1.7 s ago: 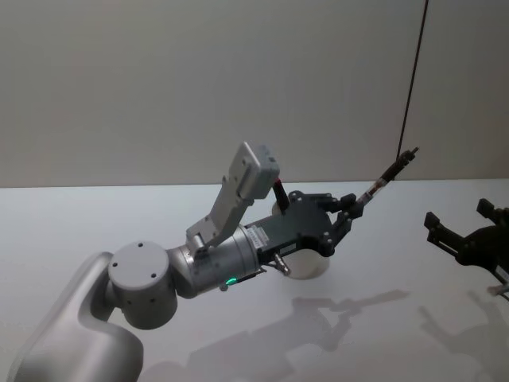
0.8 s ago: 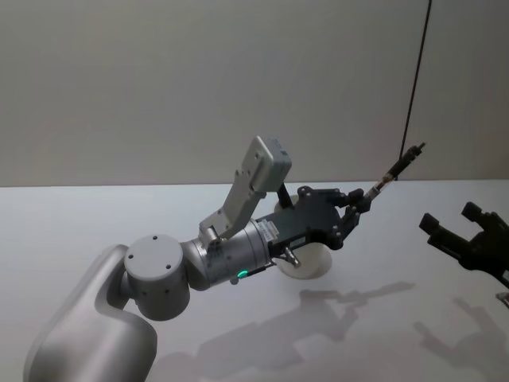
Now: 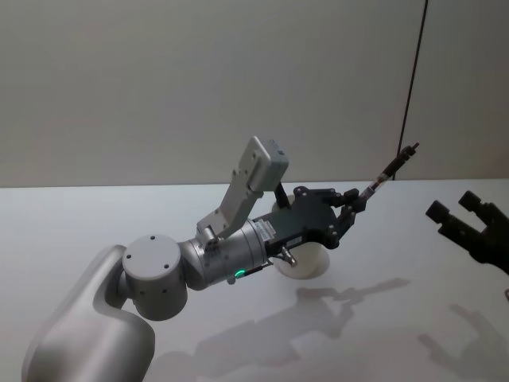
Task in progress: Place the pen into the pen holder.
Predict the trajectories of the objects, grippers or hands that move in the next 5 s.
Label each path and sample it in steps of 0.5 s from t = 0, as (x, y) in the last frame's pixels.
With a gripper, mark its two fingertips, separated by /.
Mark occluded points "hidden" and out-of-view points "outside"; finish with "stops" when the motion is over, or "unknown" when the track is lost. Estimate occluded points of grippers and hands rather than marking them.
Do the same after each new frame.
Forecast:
robot's right gripper: (431, 210)/(464, 198) (442, 195)/(471, 187) (426, 181)/(453, 176) (412, 171)/(435, 169) (406, 166)/(426, 167) (389, 166)/(408, 165) (375, 164)/(394, 163) (374, 161)/(389, 161) (383, 161)/(388, 160) (387, 159)/(391, 159) (391, 156)/(395, 155)

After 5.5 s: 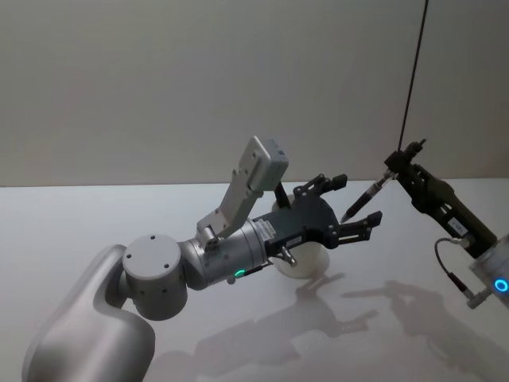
black retractable pen: (384, 181) (398, 178) (409, 168) (413, 156) (409, 149) (397, 145) (379, 140) (368, 138) (359, 138) (345, 140) (332, 144)
robot's right gripper: (392, 158)/(396, 157) (401, 158)/(405, 157) (416, 144)/(420, 142) (422, 131)/(426, 130) (417, 127)/(421, 126) (402, 124)/(406, 123) (380, 119)/(385, 117) (371, 115)/(376, 113) (362, 115)/(367, 113) (345, 116)/(350, 114) (332, 120)/(337, 118)

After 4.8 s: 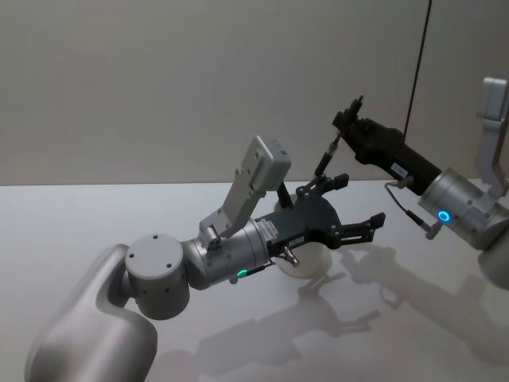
black retractable pen: (336, 142) (325, 148) (315, 155) (310, 161) (310, 160) (315, 153) (309, 198) (307, 221) stops
robot's right gripper: (337, 118)/(342, 116) (326, 123)/(331, 121) (315, 132)/(320, 130) (310, 138)/(315, 136) (310, 137)/(315, 135) (314, 130)/(319, 127) (316, 129)/(322, 126) (307, 132)/(326, 124) (304, 134)/(335, 120) (310, 130)/(341, 116) (315, 129)/(346, 115)

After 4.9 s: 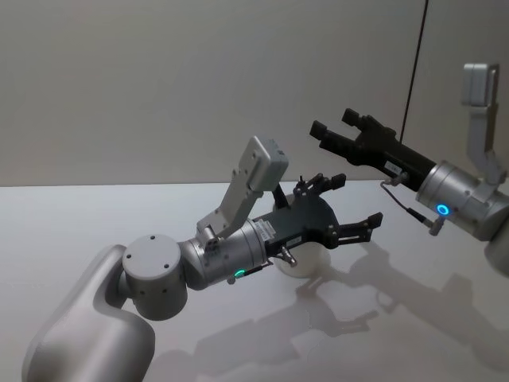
robot's left gripper: (342, 179)/(377, 217) (342, 179)/(377, 218) (342, 179)/(377, 217) (342, 179)/(377, 218) (342, 179)/(377, 218) (342, 179)/(377, 218) (342, 180)/(376, 218) (318, 178)/(355, 213) (284, 177)/(325, 210) (252, 179)/(296, 208) (221, 182)/(270, 209)
robot's right gripper: (314, 129)/(346, 115) (319, 128)/(351, 114) (340, 127)/(373, 113) (368, 128)/(404, 115) (400, 139)/(440, 128) (415, 165)/(459, 153) (418, 173)/(463, 160) (402, 198)/(450, 183) (391, 223)/(444, 207) (391, 227)/(444, 210) (390, 227)/(443, 210)

